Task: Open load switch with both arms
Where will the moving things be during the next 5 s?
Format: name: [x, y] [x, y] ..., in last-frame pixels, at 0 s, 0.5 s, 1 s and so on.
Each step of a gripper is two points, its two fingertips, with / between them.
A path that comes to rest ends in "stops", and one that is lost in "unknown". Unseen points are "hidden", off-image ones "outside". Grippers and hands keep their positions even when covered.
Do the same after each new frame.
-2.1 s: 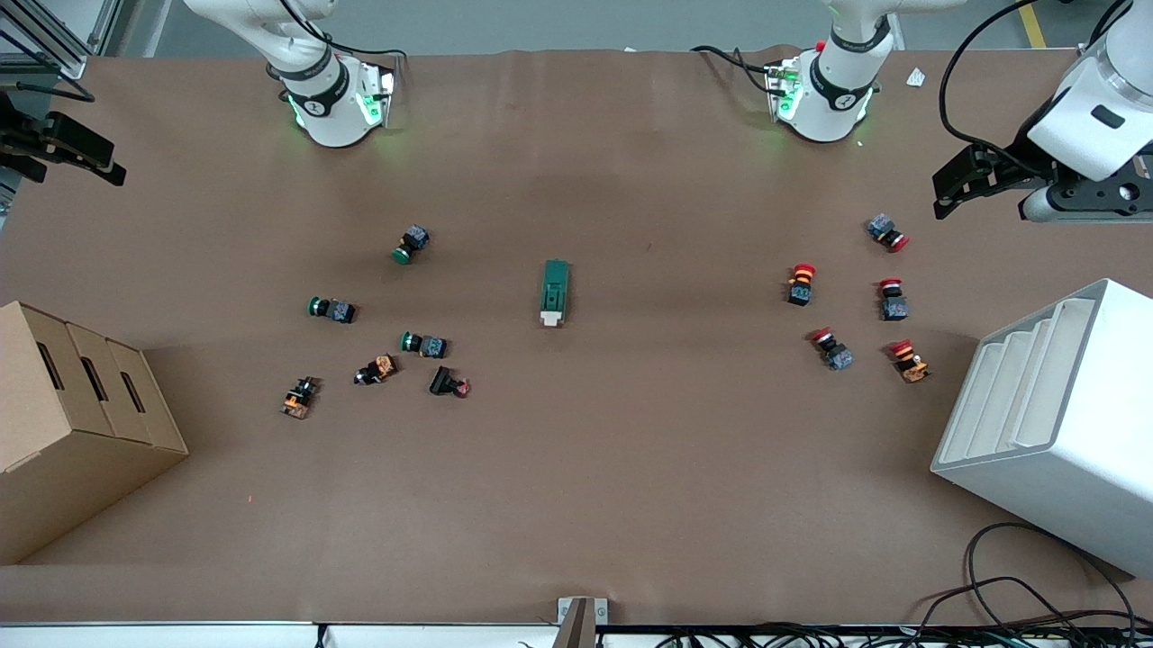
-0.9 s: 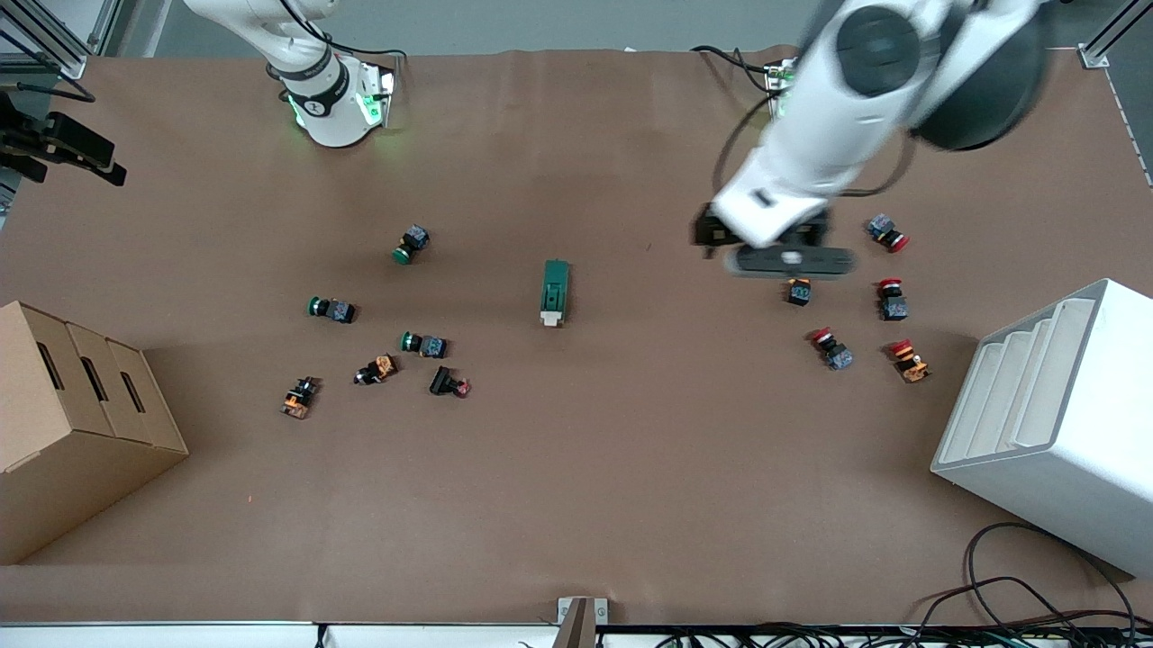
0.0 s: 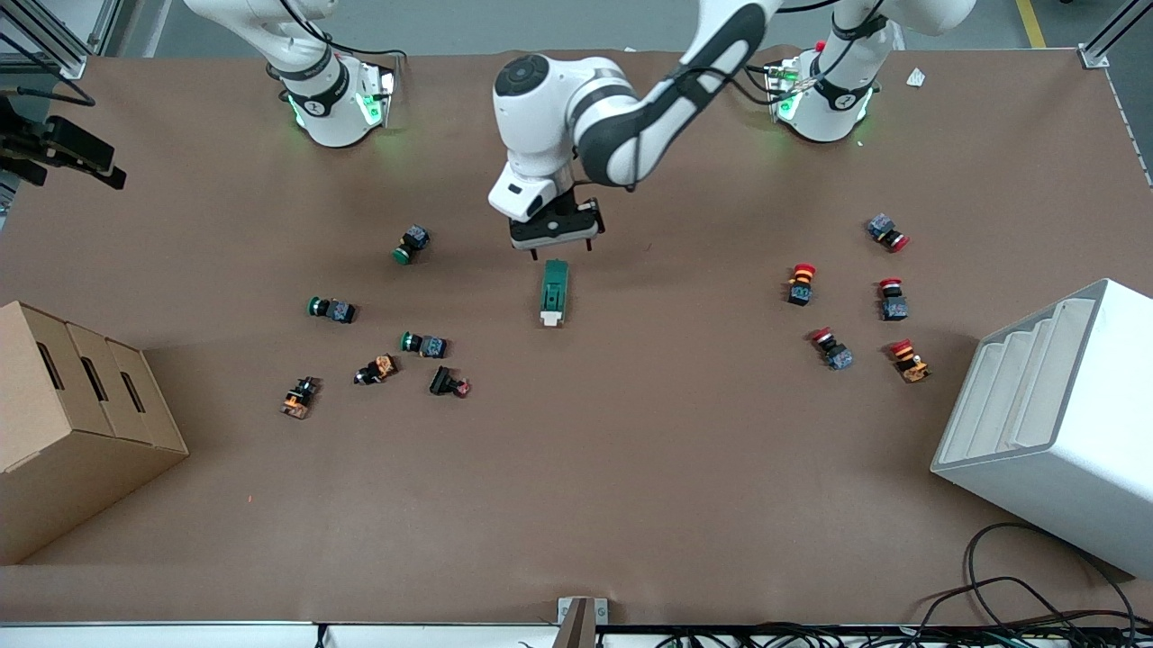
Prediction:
robot's right gripper: [48, 181]/[122, 183] [62, 216]/[133, 219] [149, 259]/[210, 278] [356, 281]/[393, 324] [492, 292]/[510, 338] [538, 290]/[548, 334] [545, 279]/[556, 323] [542, 259]/[555, 305] [541, 244]/[555, 290] [541, 233]/[555, 278] [539, 226]/[553, 270]

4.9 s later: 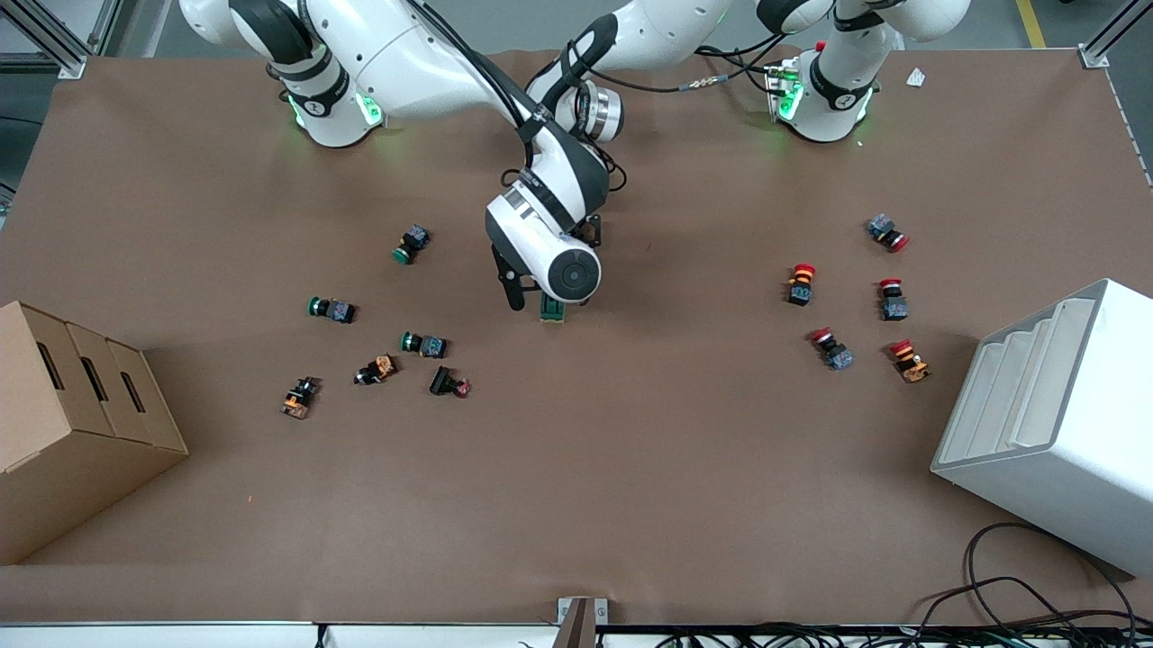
robot's left gripper: [539, 264]/[582, 268] [539, 264]/[582, 268] [536, 265]/[578, 268] [512, 254]/[557, 250] [518, 273]/[570, 261] [611, 341]/[671, 324] [766, 356]/[836, 345] [902, 289]/[981, 285] [953, 218]/[1031, 218] [942, 197]/[1018, 198] [944, 204]/[1020, 205]
robot's right gripper: [539, 226]/[553, 270] [538, 229]/[552, 273] [460, 287]/[493, 328] [298, 338]/[352, 361] [135, 345]/[197, 349] [81, 326]/[150, 326] [73, 309]/[142, 310] [68, 283]/[140, 282] [64, 248]/[138, 247] [37, 217]/[115, 218] [35, 191]/[112, 190]

